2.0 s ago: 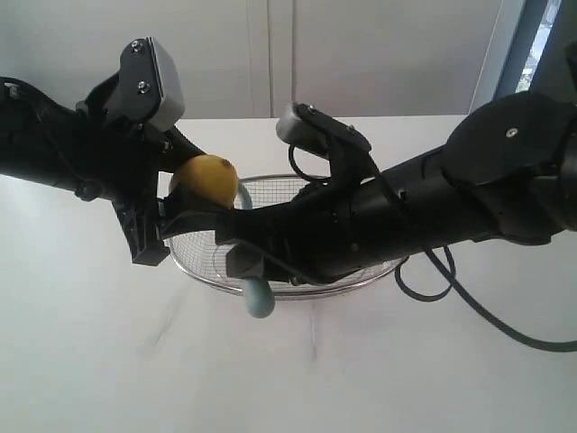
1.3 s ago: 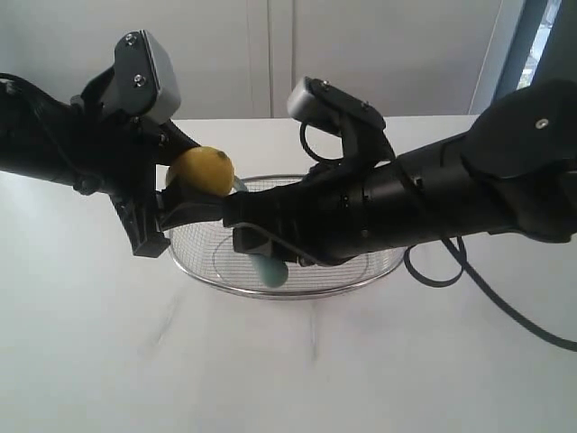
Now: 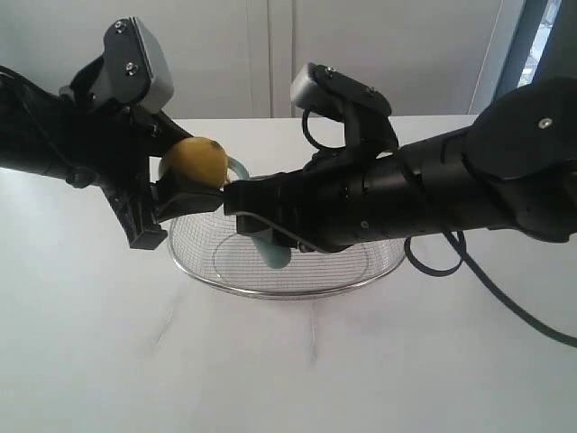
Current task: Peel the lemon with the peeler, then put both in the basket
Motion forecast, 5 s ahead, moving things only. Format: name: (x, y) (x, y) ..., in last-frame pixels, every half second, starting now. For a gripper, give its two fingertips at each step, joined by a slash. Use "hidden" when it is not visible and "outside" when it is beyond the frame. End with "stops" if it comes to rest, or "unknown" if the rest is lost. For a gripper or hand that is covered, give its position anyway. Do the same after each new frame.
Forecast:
yellow lemon: (193, 166) (191, 165) (192, 167) (193, 170) (194, 174) stops
teal peeler: (255, 210) (253, 191) (280, 174) (314, 159) (348, 143) (317, 193) (276, 221) (255, 209) (259, 171) (290, 113) (350, 113)
robot's left gripper: (204, 155)/(226, 203) (199, 154)/(223, 201) (200, 155)/(223, 201) (200, 156)/(224, 202) (202, 164)/(225, 210) (203, 165)/(225, 211) (203, 165)/(225, 211) (203, 165)/(225, 211) (203, 165)/(225, 211) (202, 165)/(224, 212) (204, 170)/(225, 217)
robot's right gripper: (239, 224)/(263, 226) (241, 204)/(266, 207) (244, 171)/(270, 175) (270, 118)/(298, 120) (332, 142)/(359, 143) (322, 223)/(345, 227) (249, 235)/(272, 240) (238, 233)/(260, 239) (243, 198)/(266, 204) (278, 127)/(304, 129) (368, 122)/(394, 122)

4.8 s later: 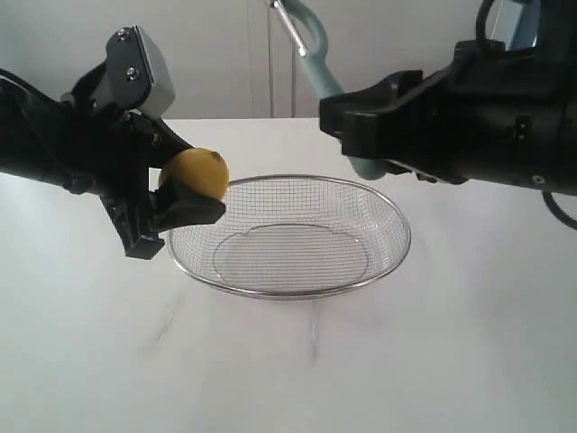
teal peeler: (329, 85) (381, 156) (380, 205) (335, 224) (283, 234) (263, 235) (255, 230) (254, 223) (256, 195) (299, 149) (360, 101)
robot's right gripper: (323, 115)/(350, 114) (401, 161)/(425, 162) (377, 231)/(399, 233) (328, 235)/(348, 237) (267, 255)/(287, 257) (245, 249)/(266, 252) (238, 243)/(258, 247) (237, 240)/(257, 244) (244, 214)/(265, 219) (267, 129)/(291, 132) (349, 131)/(376, 128)

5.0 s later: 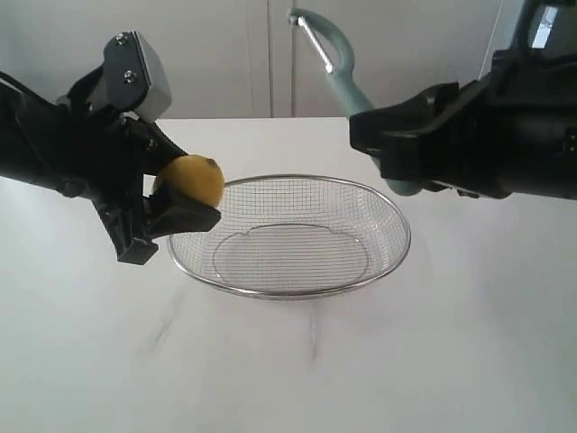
yellow lemon: (189, 184) (173, 170) (173, 172) (173, 172) (173, 172) (174, 177) stops
teal peeler: (360, 101) (397, 20) hidden (438, 98) (419, 111) (405, 126) (396, 138) (393, 142) (367, 167) (347, 216) (337, 228)
robot's left gripper: (199, 176)/(219, 223) (183, 161)/(205, 211) (182, 164)/(204, 214) (182, 165)/(204, 215) (182, 164)/(204, 213) (184, 171)/(204, 221) stops
robot's right gripper: (349, 131)/(376, 128) (393, 49)/(422, 47) outside (439, 114)/(465, 104) (411, 127)/(435, 118) (398, 143)/(421, 136) (385, 156)/(408, 151) (383, 157)/(406, 152) (371, 159)/(394, 158) (342, 230)/(360, 225) (332, 244)/(350, 238)

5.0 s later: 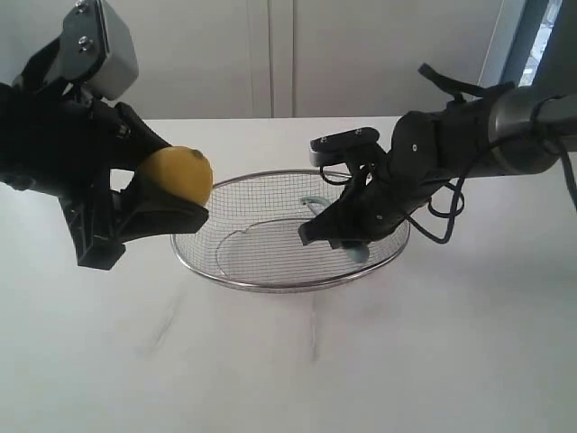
yellow lemon: (174, 179) (174, 179) (174, 179) (174, 179) (174, 179) (174, 178) (174, 177) (190, 176) (217, 176) (235, 209) (242, 239)
teal peeler: (337, 228) (330, 239) (288, 239) stops
robot's left gripper: (184, 171)/(204, 221) (184, 171)/(204, 221) (184, 171)/(204, 221) (184, 171)/(204, 221) (184, 171)/(204, 221) (184, 171)/(204, 221) (184, 171)/(204, 221) (194, 145)/(224, 184) (241, 142)/(274, 167) (242, 195)/(274, 220) (239, 235)/(269, 260)
robot's right gripper: (332, 244)/(350, 238) (325, 253)/(347, 247) (319, 259)/(348, 253) (312, 274)/(342, 269) (311, 280)/(342, 275) (305, 246)/(336, 241) (373, 195)/(395, 183) (511, 200)/(514, 199) (505, 211)/(508, 210) (501, 213)/(504, 211) (499, 206)/(502, 204)

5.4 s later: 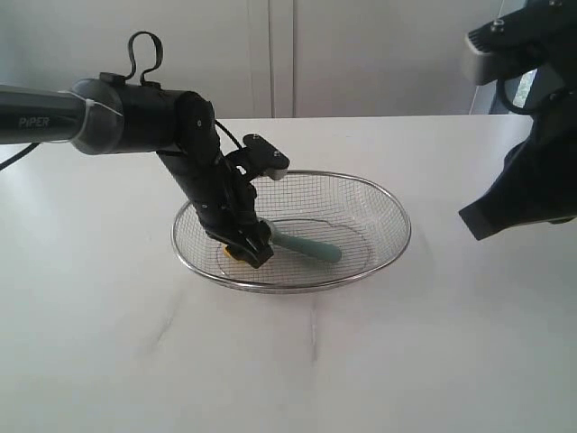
yellow lemon: (242, 241) (242, 241) (248, 242) (255, 243) stops
robot's left gripper: (239, 237)/(269, 263) (239, 237)/(268, 264) (235, 233)/(273, 269) (227, 210)/(267, 247) (155, 185)/(175, 199) (71, 177)/(74, 180) (63, 182)/(66, 185) (50, 175)/(54, 177) (82, 198)/(86, 198) outside outside
robot's right gripper: (499, 206)/(502, 204) (500, 206)/(502, 204) (500, 206)/(503, 204) (501, 205)/(504, 204) (504, 204)/(507, 202) (500, 194)/(502, 193) (494, 184)/(497, 183) stops

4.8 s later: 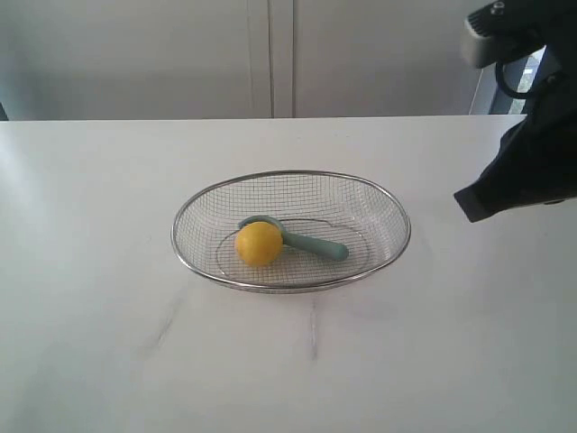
robot's right gripper: (495, 183)/(497, 182) (493, 179)/(495, 178) (492, 179)/(495, 178) (491, 177)/(494, 176) (491, 177)/(494, 176) (491, 177)/(494, 176) (491, 177)/(494, 176) (492, 117)/(495, 116) outside outside outside

